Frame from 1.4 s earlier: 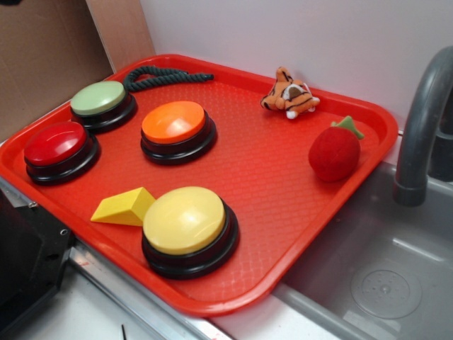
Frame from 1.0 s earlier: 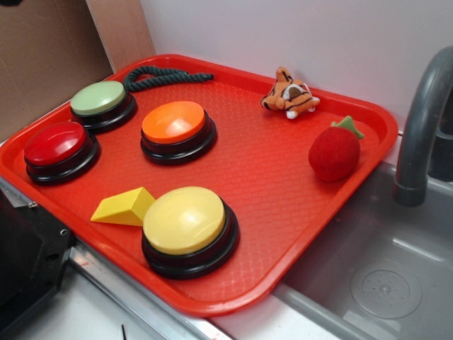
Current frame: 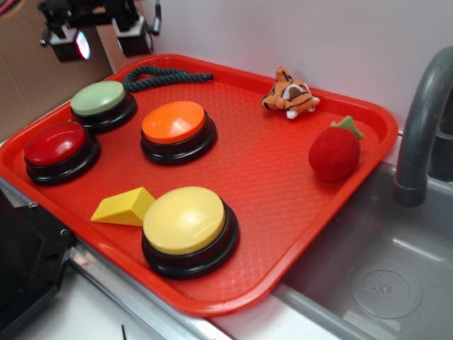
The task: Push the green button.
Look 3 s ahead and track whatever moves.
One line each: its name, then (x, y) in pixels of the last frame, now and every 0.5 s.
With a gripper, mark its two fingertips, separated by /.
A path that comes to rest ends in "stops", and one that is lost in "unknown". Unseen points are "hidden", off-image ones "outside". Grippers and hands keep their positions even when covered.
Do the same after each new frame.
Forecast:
robot's right gripper: (83, 60)/(134, 54) (86, 92)/(133, 87) (80, 95)/(125, 90) (81, 93)/(125, 88) (68, 75)/(113, 68) (58, 66)/(105, 58) (63, 59)/(110, 53)

